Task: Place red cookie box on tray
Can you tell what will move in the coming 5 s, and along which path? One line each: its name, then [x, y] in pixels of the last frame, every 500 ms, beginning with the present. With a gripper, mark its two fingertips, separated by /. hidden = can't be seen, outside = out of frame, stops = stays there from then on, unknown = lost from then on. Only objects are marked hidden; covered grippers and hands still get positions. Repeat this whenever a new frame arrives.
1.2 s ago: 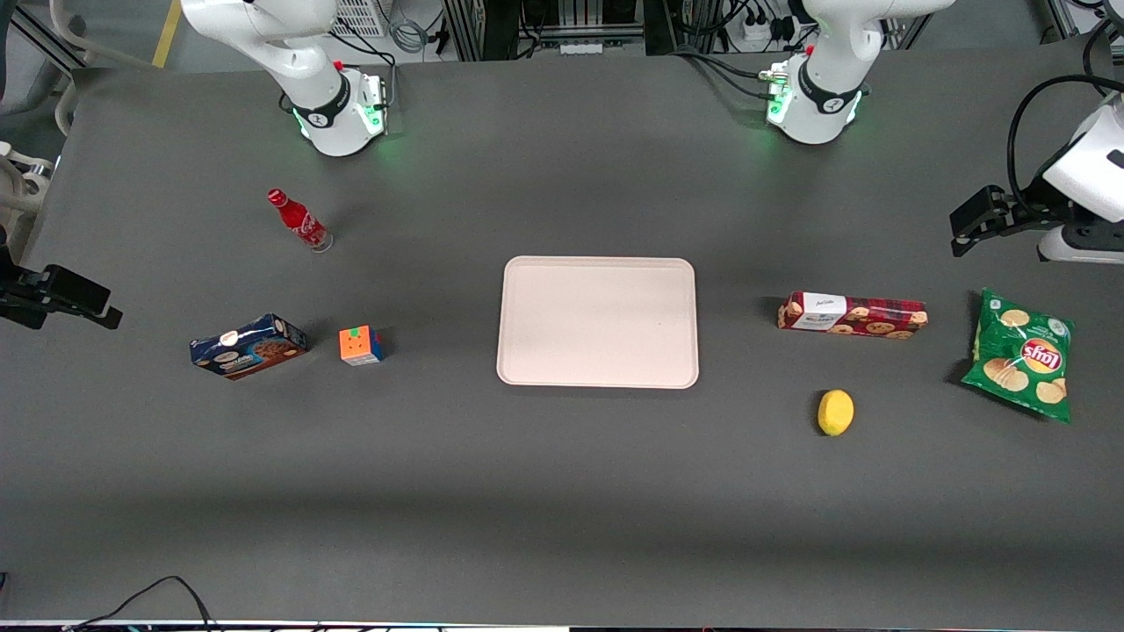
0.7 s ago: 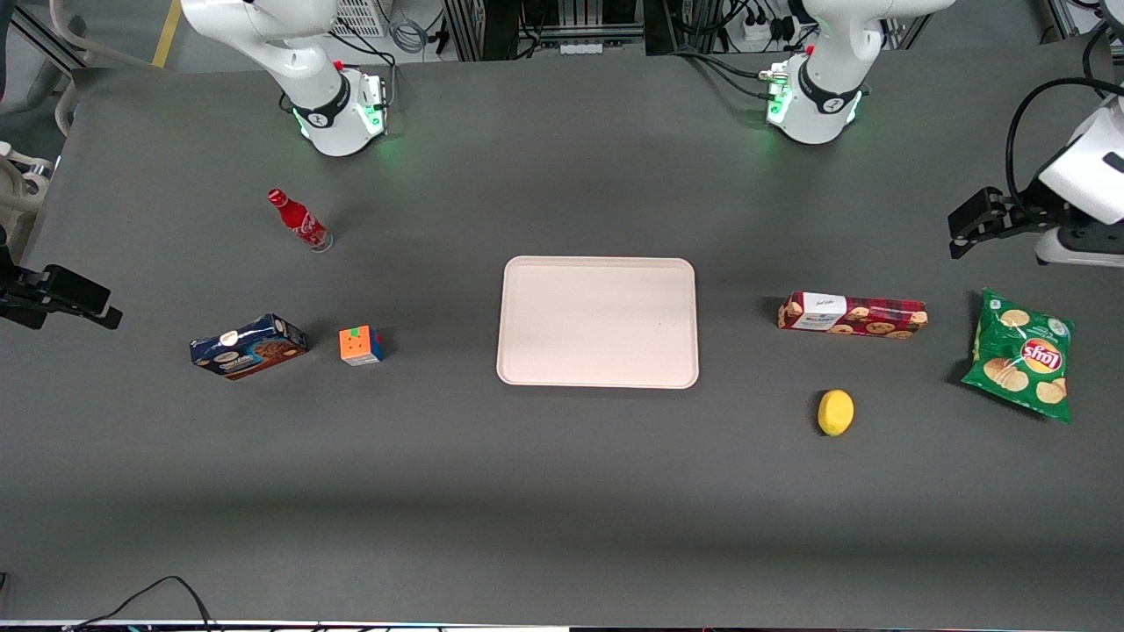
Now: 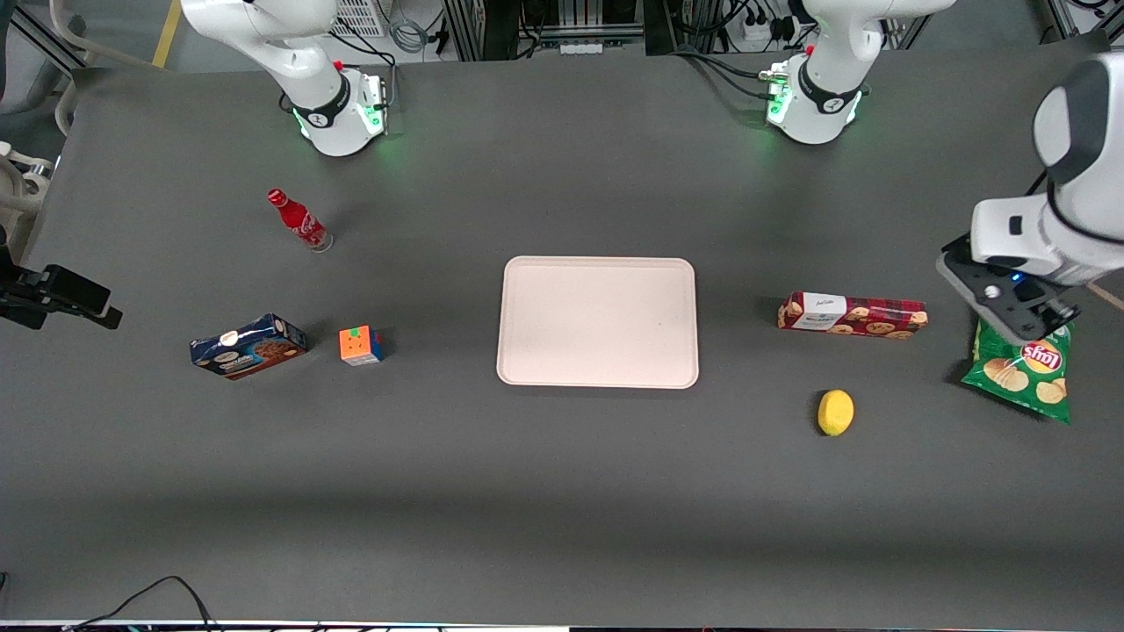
red cookie box: [852, 316] [852, 316] [852, 316] [852, 316] [852, 316] [852, 316] [852, 317] [843, 312] [769, 303] [693, 314] [670, 320]
gripper: [951, 276]/[1000, 325] [911, 288]/[929, 340] [879, 290]/[893, 336] [854, 289]/[865, 332] [847, 290]/[859, 333] [844, 304]/[850, 324] [848, 315]/[851, 323] [847, 302]/[852, 308] [780, 281]/[789, 285] [684, 303]/[692, 305] [662, 320]/[670, 321]

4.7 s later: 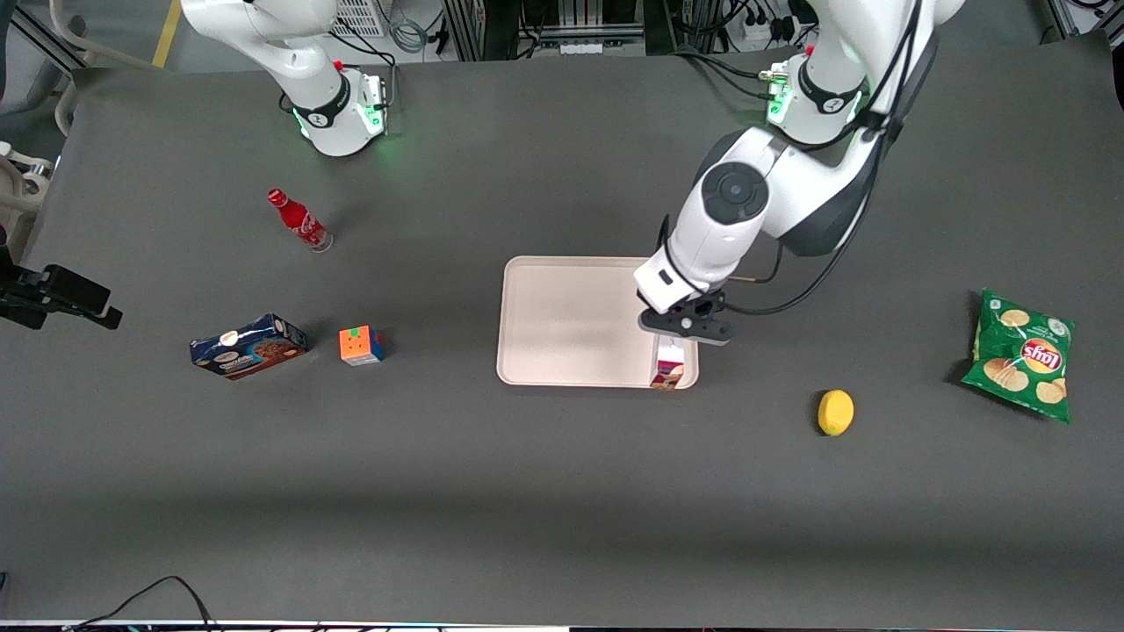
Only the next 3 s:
gripper: [666, 315]/[674, 316] [662, 318]/[669, 319] [656, 315]/[663, 316] [652, 315]/[670, 317] [652, 327]/[701, 331] [778, 326]/[843, 330] [919, 272]/[996, 269]

